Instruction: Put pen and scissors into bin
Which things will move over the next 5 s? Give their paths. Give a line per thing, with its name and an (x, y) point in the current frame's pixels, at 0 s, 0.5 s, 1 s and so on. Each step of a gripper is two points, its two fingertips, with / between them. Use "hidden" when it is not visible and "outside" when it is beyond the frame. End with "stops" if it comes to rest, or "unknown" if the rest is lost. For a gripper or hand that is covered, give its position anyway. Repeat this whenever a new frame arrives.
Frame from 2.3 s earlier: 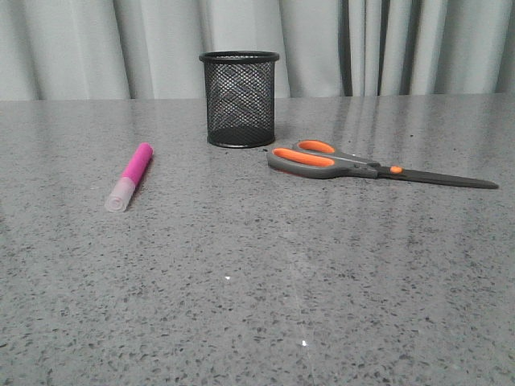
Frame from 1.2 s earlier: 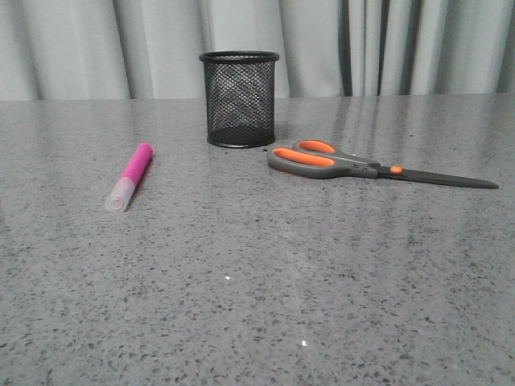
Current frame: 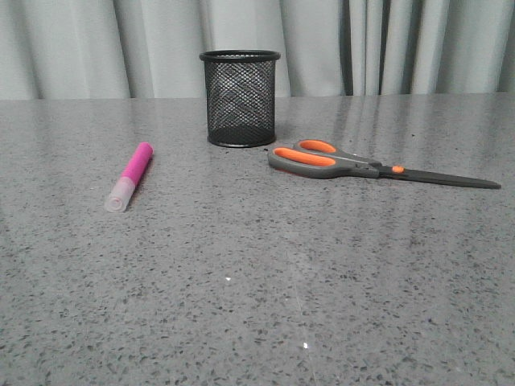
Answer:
pink pen: (130, 177) (130, 177) (130, 177) (130, 177) (130, 177) (130, 177) (126, 176) (121, 174) hidden (234, 12) (248, 39)
robot's left gripper: outside outside outside outside (63, 106)/(96, 100) (116, 142)/(147, 145) (126, 161)/(147, 165) (123, 105)/(130, 106) outside outside (253, 19)/(263, 20)

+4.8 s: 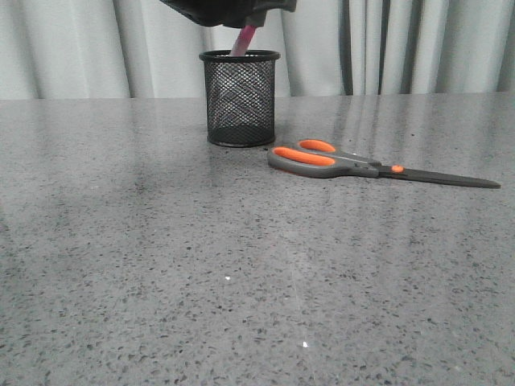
pink pen: (250, 23) (244, 62) (240, 85) stops
grey and orange scissors: (369, 165) (369, 165) (369, 165) (369, 165) (369, 165) (370, 165) (368, 167) (371, 92) (335, 12) (277, 8) (243, 9)
robot's left gripper: (252, 11)/(259, 12) (241, 2)/(271, 4) outside outside outside stops
robot's right gripper: outside outside outside (485, 56)/outside (385, 140)/(407, 122) (365, 164)/(382, 147) (362, 171)/(370, 164) (356, 83)/(367, 80) outside outside outside

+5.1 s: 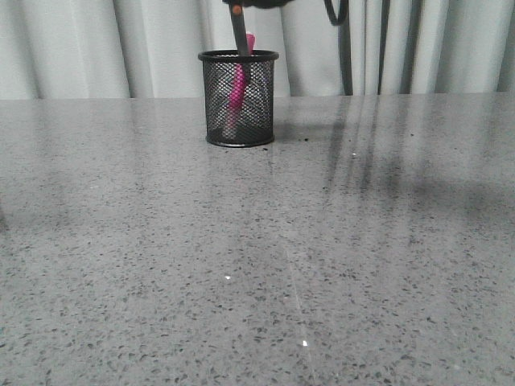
grey and orange scissors: (237, 10) (246, 34) (243, 42) (229, 53) (217, 59) stops
robot's right gripper: outside (237, 27)/(254, 26) (233, 42)/(249, 41) (226, 43)/(256, 41) outside outside outside stops

